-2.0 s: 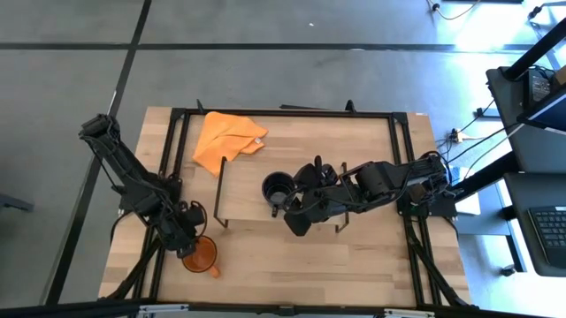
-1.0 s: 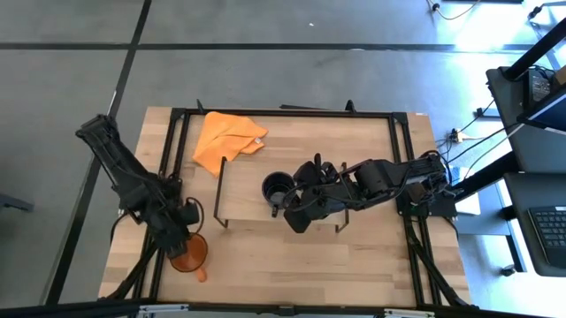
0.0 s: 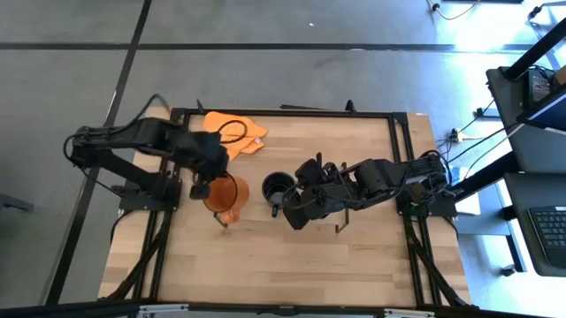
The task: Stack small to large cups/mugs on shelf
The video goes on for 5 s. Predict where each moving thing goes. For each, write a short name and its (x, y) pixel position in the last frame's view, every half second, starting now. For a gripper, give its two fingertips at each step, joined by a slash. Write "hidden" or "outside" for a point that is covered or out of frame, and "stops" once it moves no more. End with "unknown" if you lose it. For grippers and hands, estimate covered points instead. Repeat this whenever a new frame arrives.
orange mug: (227, 196) (234, 189) stops
robot's left gripper: (226, 175)/(226, 176) (236, 171)/(236, 171) (238, 171)/(237, 172) (240, 170)/(240, 173) (247, 167)/(246, 171) (236, 156)/(236, 156) (202, 156)/(202, 156) (212, 173)/(212, 173) (214, 175)/(214, 175) (216, 174)/(216, 174) (221, 175)/(221, 175)
robot's right gripper: (287, 198)/(297, 187) (287, 198)/(298, 189) (288, 196)/(299, 186) (291, 195)/(302, 185) (293, 194)/(304, 184) (292, 197)/(299, 191) (264, 215)/(264, 214) (249, 220)/(249, 220) (246, 216)/(246, 216) (244, 209)/(244, 209) (242, 207)/(242, 207)

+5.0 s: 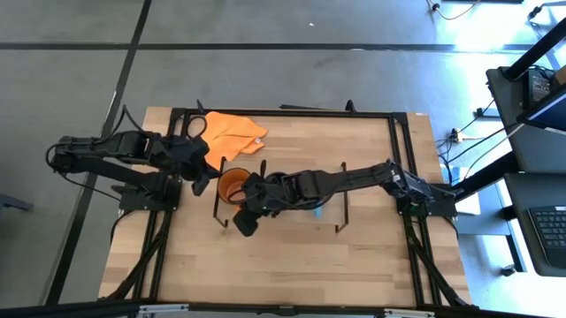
robot's left gripper: (221, 175)/(221, 175) (226, 176)/(226, 176) (233, 177)/(233, 177) (233, 176)/(233, 176) (229, 165)/(229, 165) (219, 166)/(219, 166) (223, 168)/(224, 168) (224, 167)/(224, 167) (221, 150)/(221, 150) (190, 144)/(189, 145) (176, 150)/(175, 152)
robot's right gripper: (242, 207)/(242, 207) (239, 208)/(239, 208) (238, 206)/(238, 206) (236, 203)/(237, 203) (233, 204)/(234, 204) (236, 197)/(236, 197) (236, 193)/(236, 193) (235, 191)/(236, 191) (248, 150)/(248, 149) (301, 185)/(301, 184) (292, 216)/(291, 215)

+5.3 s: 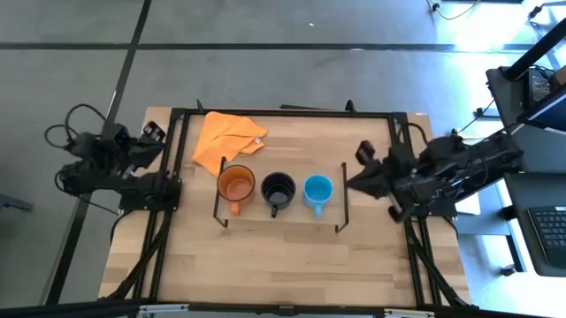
robot's left gripper: (163, 145)/(162, 146) (167, 147)/(166, 148) (157, 149)/(156, 150) (156, 150)/(155, 151) (162, 153)/(161, 154) (173, 157)/(172, 158) (181, 159)/(180, 160) (183, 159)/(182, 160) (190, 162)/(190, 163) (195, 164)/(195, 165) (211, 162)/(211, 163)
robot's right gripper: (343, 186)/(343, 185) (380, 177)/(379, 176) (388, 175)/(387, 174) (388, 175)/(387, 174) (386, 173)/(386, 172) (382, 171)/(382, 170) (382, 175)/(382, 174) (381, 176)/(381, 175) (363, 183)/(363, 182) (367, 181)/(366, 180) (363, 184)/(363, 183)

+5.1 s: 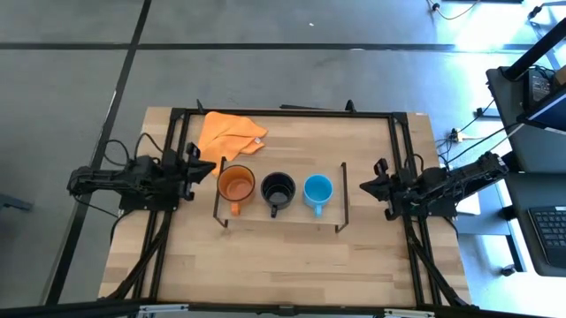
robot's left gripper: (215, 165)/(215, 166) (219, 161)/(219, 162) (222, 161)/(222, 162) (219, 154)/(220, 155) (223, 158)/(223, 159) (227, 163)/(227, 164) (228, 166)/(229, 167) (226, 162)/(227, 163) (230, 176)/(230, 177) (231, 191)/(230, 192) (231, 191)/(230, 192)

